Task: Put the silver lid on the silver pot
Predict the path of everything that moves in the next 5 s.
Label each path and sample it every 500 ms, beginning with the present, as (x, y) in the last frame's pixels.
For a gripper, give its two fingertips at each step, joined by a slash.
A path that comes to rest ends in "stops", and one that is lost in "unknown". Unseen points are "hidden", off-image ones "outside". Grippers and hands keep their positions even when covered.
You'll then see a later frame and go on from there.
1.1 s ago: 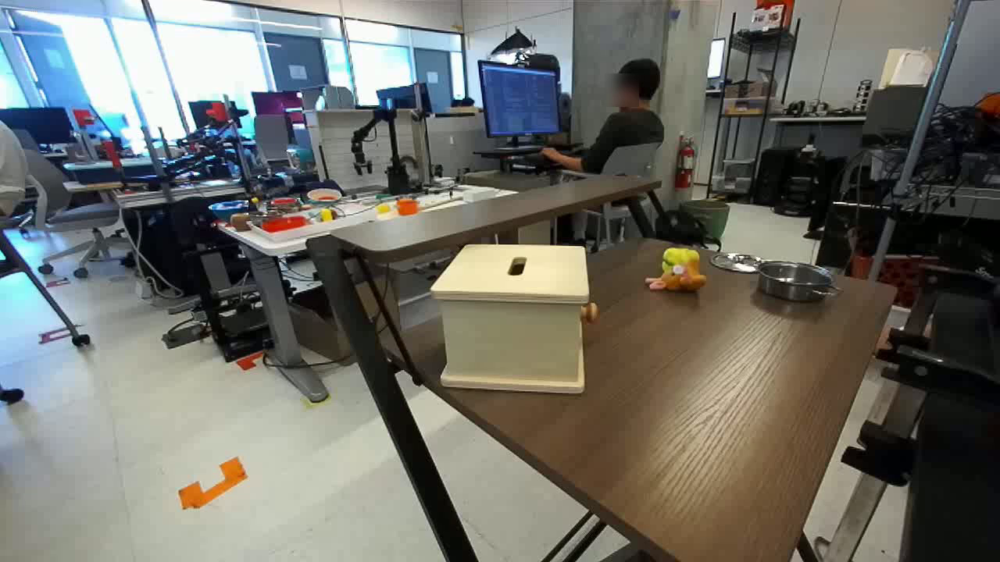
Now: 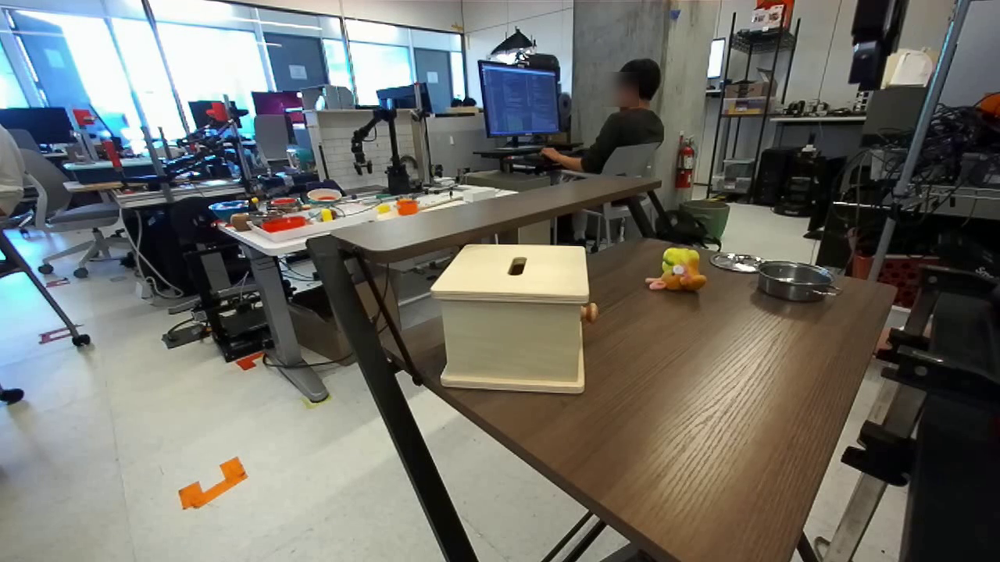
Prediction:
silver lid: (737, 262) (737, 262) (737, 262) (737, 262) (737, 262) (738, 262) (739, 259) (739, 247) (753, 236) (782, 256) (798, 266)
gripper: (871, 89)/(863, 83) (812, 145)/(794, 151) (793, 183)/(772, 193) (781, 215)/(760, 225) (768, 234)/(747, 245) (759, 248)/(743, 257) (750, 258)/(745, 260) (747, 245)/(743, 247) (760, 233)/(758, 234) (791, 254)/(790, 256) (806, 264)/(806, 266)

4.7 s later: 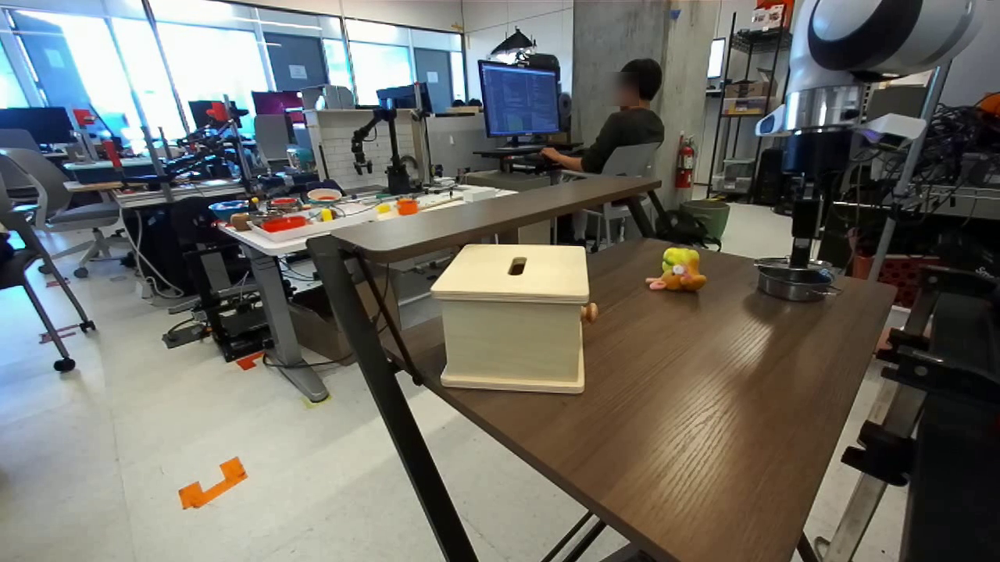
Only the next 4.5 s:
gripper: (801, 261)/(800, 263) (809, 263)/(809, 265) (814, 264)/(814, 266) (812, 267)/(812, 270) (814, 268)/(814, 271) (813, 266)/(813, 269) (808, 262)/(807, 265) (807, 261)/(806, 270) (809, 250)/(806, 268) (800, 232)/(796, 248)

